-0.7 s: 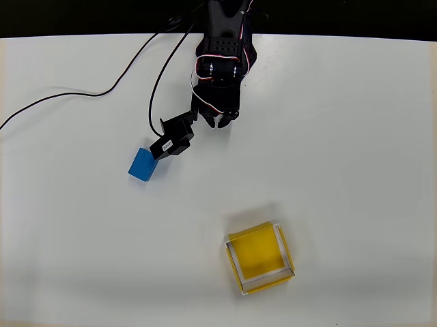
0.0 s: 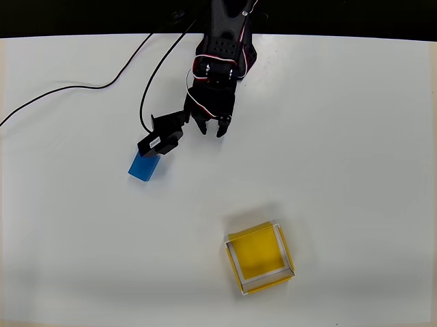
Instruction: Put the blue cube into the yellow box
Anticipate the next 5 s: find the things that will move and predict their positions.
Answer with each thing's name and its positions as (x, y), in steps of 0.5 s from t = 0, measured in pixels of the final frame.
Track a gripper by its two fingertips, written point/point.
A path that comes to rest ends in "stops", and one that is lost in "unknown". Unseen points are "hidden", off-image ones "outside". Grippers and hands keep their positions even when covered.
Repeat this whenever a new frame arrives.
blue cube: (143, 164) (143, 164) (143, 164) (143, 164) (143, 164) (143, 170) (166, 216) (197, 247) (223, 250) (248, 253) (261, 255)
black robot gripper: (204, 134)/(218, 137) (173, 142)/(196, 153) (141, 149)/(174, 170) (119, 157)/(158, 183) (133, 163)/(160, 181) (133, 168)/(154, 180) (153, 216)/(179, 223) (183, 249)/(211, 252) (209, 253)/(236, 253) (235, 257)/(262, 255) (235, 260)/(257, 258)

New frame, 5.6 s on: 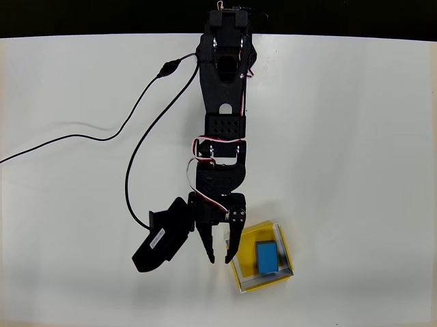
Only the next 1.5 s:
black robot gripper: (212, 263)/(227, 263) (199, 180)/(206, 180) (212, 144)/(217, 144) (213, 128)/(218, 128)

